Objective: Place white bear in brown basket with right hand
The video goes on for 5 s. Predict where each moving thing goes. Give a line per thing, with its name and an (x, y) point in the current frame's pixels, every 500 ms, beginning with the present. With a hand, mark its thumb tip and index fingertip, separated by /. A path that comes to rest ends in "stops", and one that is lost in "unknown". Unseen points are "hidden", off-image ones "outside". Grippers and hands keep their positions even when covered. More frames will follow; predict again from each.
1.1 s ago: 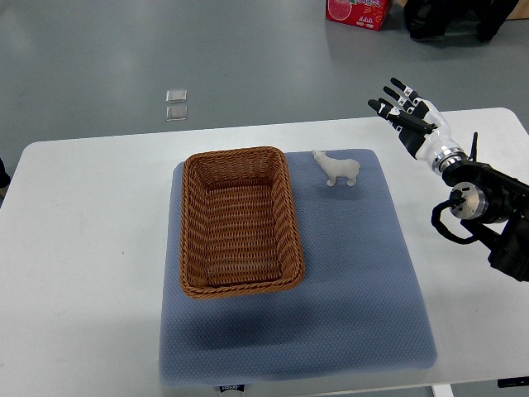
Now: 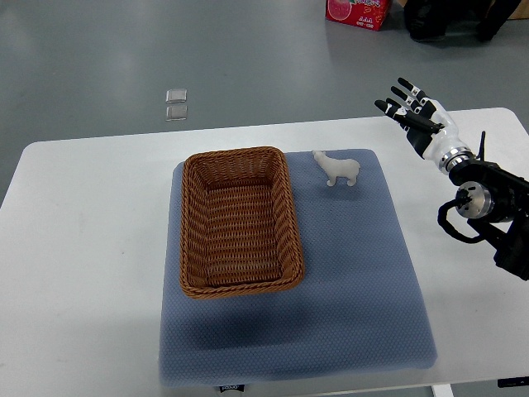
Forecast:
white toy bear: (337, 168) (337, 168) (337, 168) (337, 168) (337, 168) (337, 168) (337, 168) (337, 168) (337, 169) (320, 159) (277, 128)
white and black robot hand: (376, 103)/(399, 79) (377, 101)/(399, 75) (383, 100)/(406, 74) (359, 121)/(373, 77) (352, 155)/(342, 107) (353, 178)/(333, 136) (354, 184)/(335, 150) (352, 184)/(334, 156) (347, 182)/(331, 158) (331, 168)/(318, 148) (289, 138)/(275, 116)

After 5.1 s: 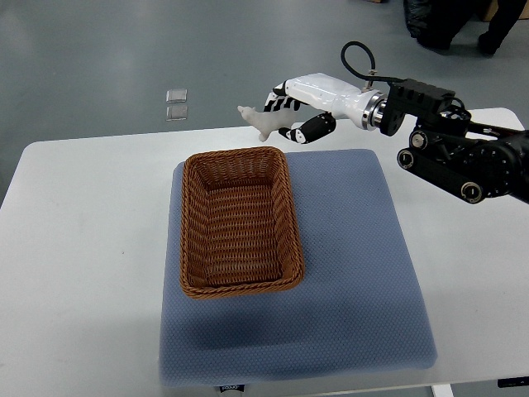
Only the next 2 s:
white toy bear: (267, 122) (225, 169) (219, 189) stops
white and black robot hand: (280, 131)/(265, 108) (255, 166)/(223, 130) (279, 153)/(252, 101) (324, 125)/(324, 78) (364, 108)/(387, 76)

